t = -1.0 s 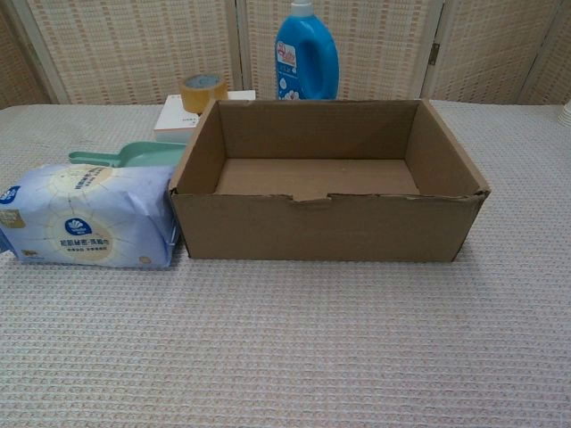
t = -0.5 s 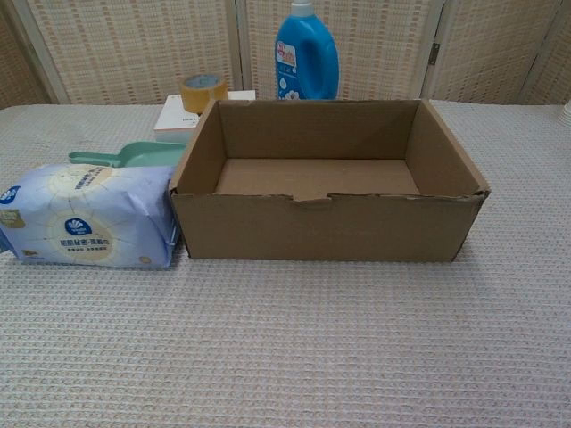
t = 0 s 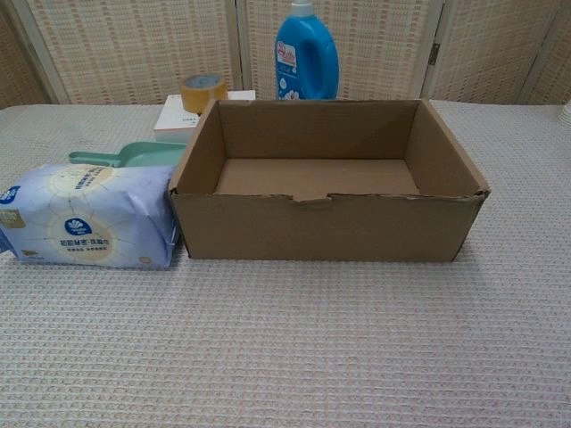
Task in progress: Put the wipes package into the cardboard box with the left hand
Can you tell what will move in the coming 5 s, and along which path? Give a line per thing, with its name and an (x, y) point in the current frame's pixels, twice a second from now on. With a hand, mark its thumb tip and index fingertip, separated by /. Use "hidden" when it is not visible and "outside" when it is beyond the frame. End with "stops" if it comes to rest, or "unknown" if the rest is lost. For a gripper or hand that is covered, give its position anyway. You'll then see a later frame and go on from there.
lavender wipes package: (90, 215) (90, 215) (90, 215) (90, 215) (90, 215) (90, 215) (86, 216) (64, 199) (16, 117) (25, 43) (135, 18)
left robot hand: outside outside (0, 203)/(46, 108) (46, 212)/(95, 114) (54, 224)/(101, 138) (63, 235)/(109, 159) (64, 239)/(109, 170) (51, 236)/(87, 171) outside outside (110, 36)/(147, 0)

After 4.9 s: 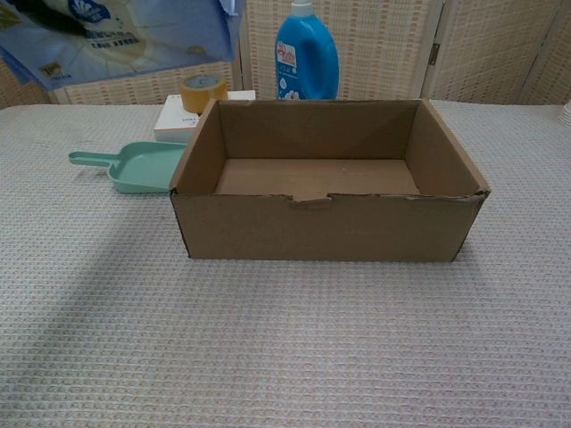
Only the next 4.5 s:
lavender wipes package: (112, 16) (226, 28) (314, 45) (361, 67) (340, 103) (302, 164) stops
left robot hand: (87, 32)/(125, 0) (202, 52)/(235, 0) (283, 76)/(308, 0) (328, 100)/(349, 10) (319, 113)/(347, 23) (304, 88)/(335, 0) outside outside outside outside

